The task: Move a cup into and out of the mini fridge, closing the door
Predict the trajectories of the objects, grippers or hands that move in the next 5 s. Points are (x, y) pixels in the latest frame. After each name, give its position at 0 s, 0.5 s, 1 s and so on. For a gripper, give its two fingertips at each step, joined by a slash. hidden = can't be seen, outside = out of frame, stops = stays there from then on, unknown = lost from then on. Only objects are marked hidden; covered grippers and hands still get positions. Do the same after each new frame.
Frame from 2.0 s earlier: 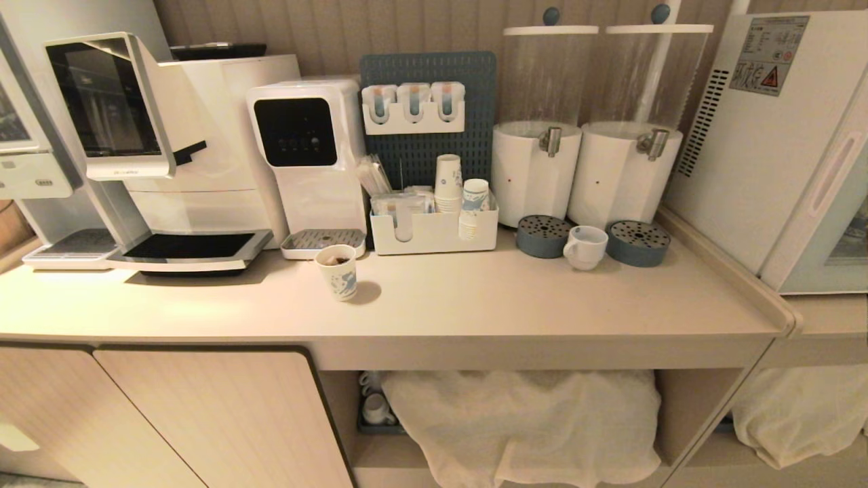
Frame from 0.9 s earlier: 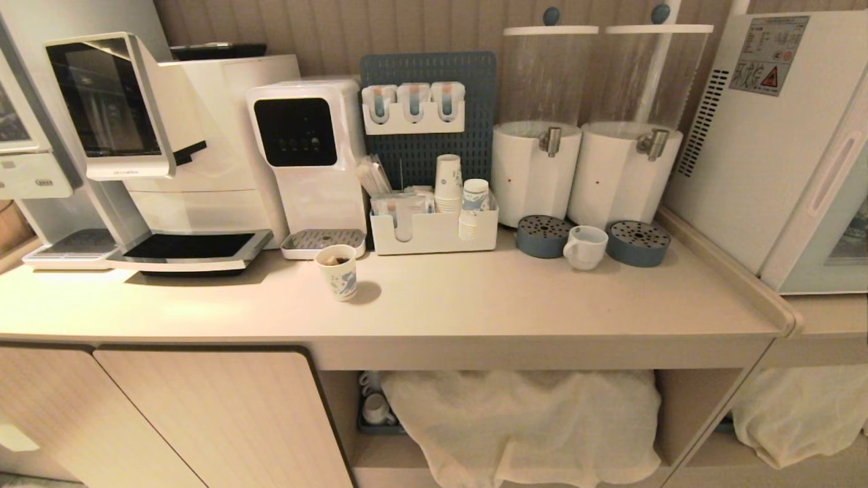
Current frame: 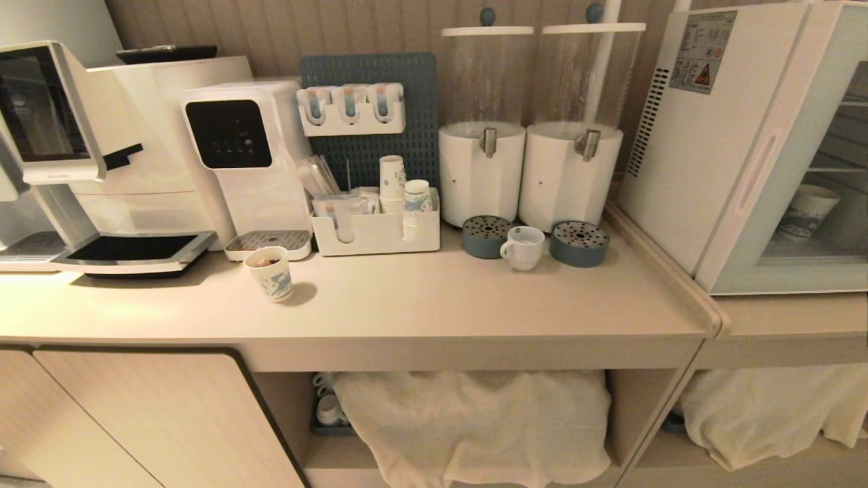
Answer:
mini fridge glass door: (806, 183) (780, 155) (746, 146) (698, 145) (642, 144) (579, 144) (521, 145) (502, 145) (509, 152) stops

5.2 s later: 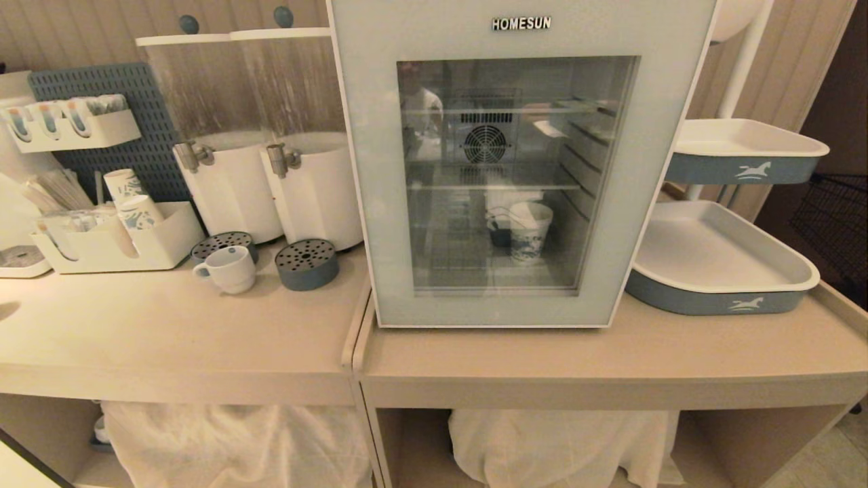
robot's left gripper: outside (81, 48)/(84, 47) (210, 179)/(210, 181) (255, 206)/(252, 227) (297, 200)/(296, 235) (323, 206)/(326, 243) (341, 207)/(346, 246) (350, 202)/(355, 234) (361, 201)/(365, 229) (366, 204)/(367, 230) (365, 208)/(363, 235)

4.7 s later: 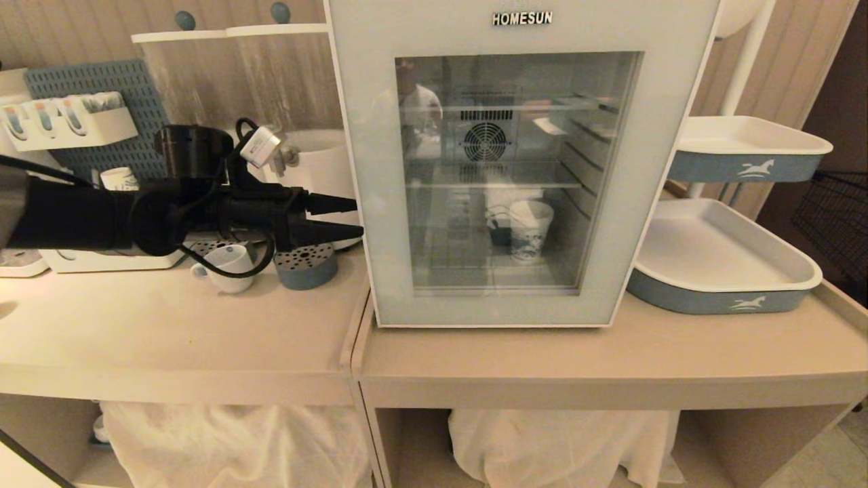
mini fridge glass door: (511, 156) (511, 156) (512, 157) (510, 162) (513, 169) (531, 184) (618, 215) (745, 249) (750, 241) stops
robot's left gripper: (365, 205)/(365, 231) (365, 210)/(361, 238) (371, 214)/(366, 243) (366, 219)/(359, 252) (381, 243)/(369, 291) (415, 293)/(399, 375) (478, 377)/outside (502, 481)/outside (319, 298)/(380, 395) (129, 259)/(178, 265) outside

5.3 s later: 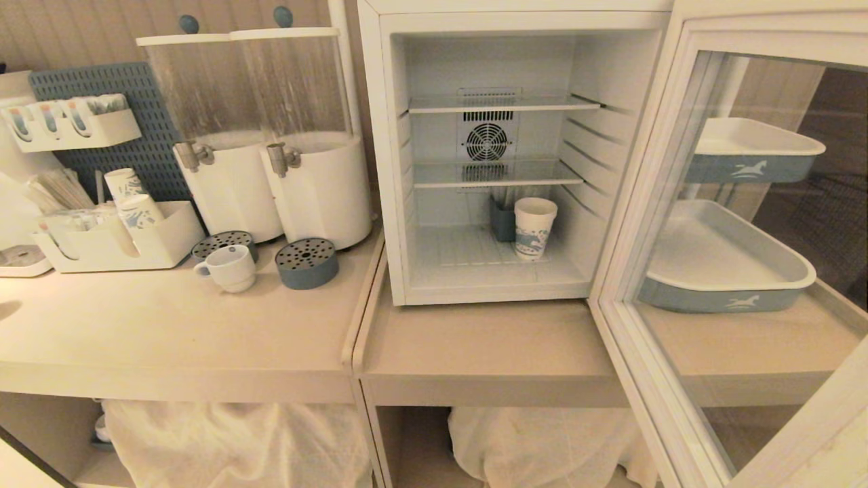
mini fridge glass door: (750, 241) (750, 241) (750, 241) (749, 240) (724, 215) (687, 179) (719, 180) (751, 180) (776, 184) (800, 188) (821, 192)

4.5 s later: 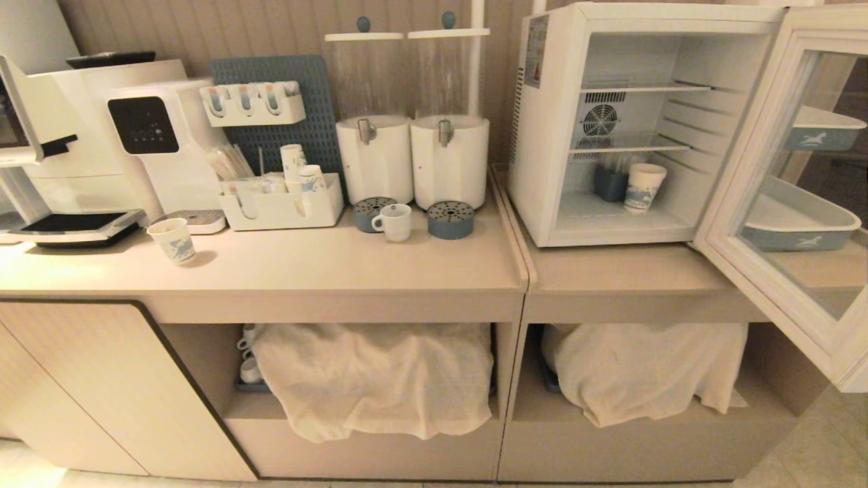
mini fridge glass door: (802, 188) (822, 192) (838, 204) (850, 227) hidden hidden hidden hidden hidden hidden hidden
robot's right gripper: outside outside outside outside outside outside outside outside outside outside (816, 225)/(816, 225)

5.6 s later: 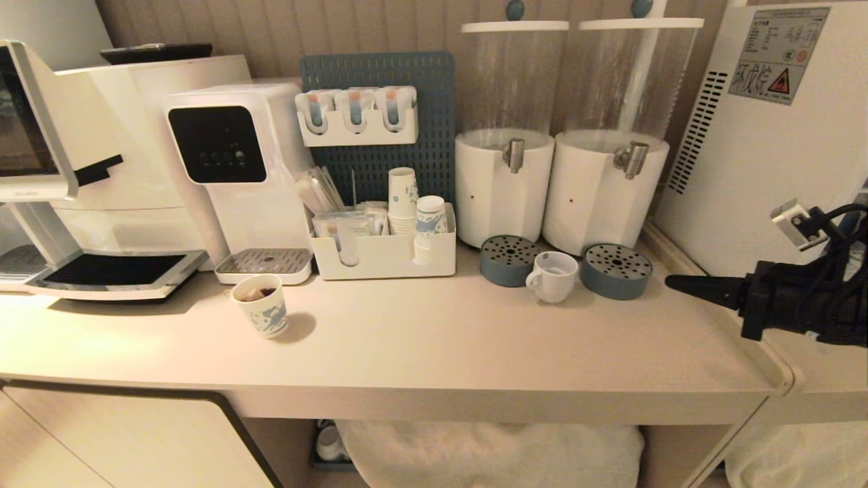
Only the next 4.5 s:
robot's right gripper: (661, 284)/(662, 283) (606, 299)/(607, 299) (590, 306)/(590, 306) (578, 313)/(579, 312) (576, 314)/(583, 308) (571, 310)/(589, 295) (558, 302)/(581, 284) (545, 300)/(569, 280) (536, 302)/(560, 282) (532, 301)/(556, 281)

